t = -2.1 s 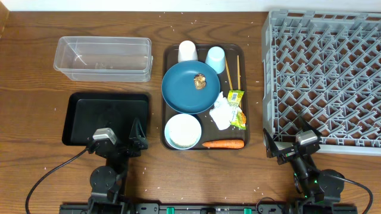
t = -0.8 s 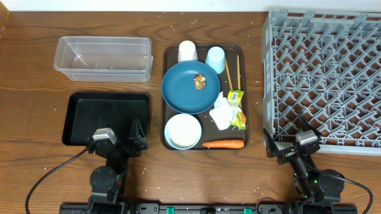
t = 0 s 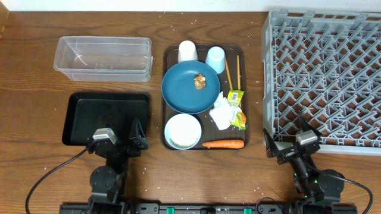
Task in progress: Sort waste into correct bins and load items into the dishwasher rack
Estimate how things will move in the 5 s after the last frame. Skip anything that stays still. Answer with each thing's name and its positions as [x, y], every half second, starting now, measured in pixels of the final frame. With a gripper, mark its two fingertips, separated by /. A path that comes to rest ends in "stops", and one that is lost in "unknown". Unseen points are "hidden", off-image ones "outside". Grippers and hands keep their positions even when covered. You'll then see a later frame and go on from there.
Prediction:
robot's left gripper: [109, 123]/[137, 119] [109, 123]/[137, 119] [109, 123]/[137, 119] [110, 123]/[138, 120] [156, 131]/[173, 141] [167, 135]/[178, 153] [149, 129]/[173, 136] [140, 123]/[168, 126] [148, 136]/[179, 137] [164, 127]/[196, 127] [181, 125]/[209, 125]

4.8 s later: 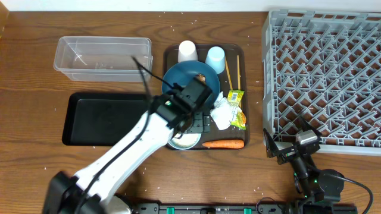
robot's left gripper: [175, 123]/[205, 123] [188, 130]/[213, 131] [193, 131]/[212, 132] [193, 130]/[210, 131] [195, 130]/[206, 130] [198, 130]/[204, 130] [199, 131]/[206, 132] [199, 133]/[201, 134] [198, 135]/[199, 135] [202, 127]/[202, 127] [189, 128]/[213, 129]

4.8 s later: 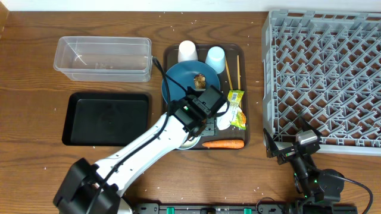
light blue bowl: [183, 131] [183, 131] [182, 132] [183, 132] [181, 133] [167, 127] [148, 118] [129, 109] [124, 107] [127, 107] [124, 106]
white rice: [183, 131] [183, 131] [183, 132] [183, 132] [181, 133] [168, 127] [149, 118] [130, 109] [121, 112] [122, 115] [119, 118]
robot's left gripper: [189, 125]/[210, 125] [190, 133]/[213, 134] [193, 135]/[210, 136] [198, 135]/[203, 135] [199, 135]/[199, 135] [201, 129]/[202, 129] [177, 115]/[178, 115] [145, 99]/[146, 99] [133, 93]/[134, 92] [133, 96]/[133, 96] [131, 94]/[131, 94]

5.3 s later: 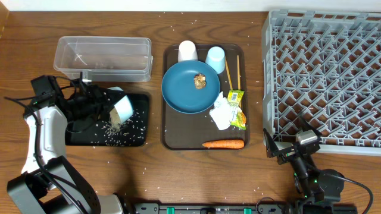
light blue bowl: [120, 105] [121, 103] [121, 102] [121, 102] [119, 103] [116, 105] [113, 107] [113, 107] [115, 109] [118, 113] [117, 117]
robot's left gripper: [123, 94]/[124, 93] [123, 92]/[123, 91] [121, 90]/[121, 89] [121, 89]/[121, 89] [115, 89]/[115, 89] [113, 91]/[112, 91] [111, 94]/[111, 94] [113, 96]/[113, 96] [115, 97]/[115, 97] [117, 98]/[117, 97] [124, 108]/[124, 107]

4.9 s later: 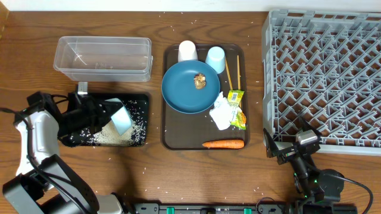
light blue bowl: [119, 117] [107, 117] [117, 105] [126, 104] [125, 102] [123, 101] [123, 102] [123, 103] [124, 106] [123, 105] [124, 117]
robot's left gripper: [122, 105]/[122, 105] [115, 105]/[115, 105] [120, 90]/[120, 90] [125, 93]/[124, 92] [122, 90]/[122, 90] [119, 87]/[119, 86] [118, 87]/[118, 87] [119, 89]/[119, 89] [121, 95]/[121, 94] [121, 94]/[121, 93] [123, 104]/[123, 104]

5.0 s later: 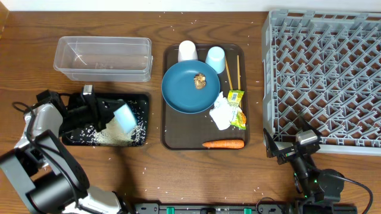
light blue bowl: [124, 117] [104, 112] [120, 120] [149, 129] [171, 133] [175, 132] [179, 132] [183, 131] stops
robot's left gripper: [123, 104]/[123, 104] [112, 101]/[112, 101] [137, 108]/[137, 108] [169, 122]/[170, 122] [189, 129]/[190, 129] [192, 129]/[193, 129] [186, 130]/[201, 129] [188, 113]/[209, 118] [200, 92]/[223, 102] [203, 93]/[221, 102] [197, 94]/[213, 102]

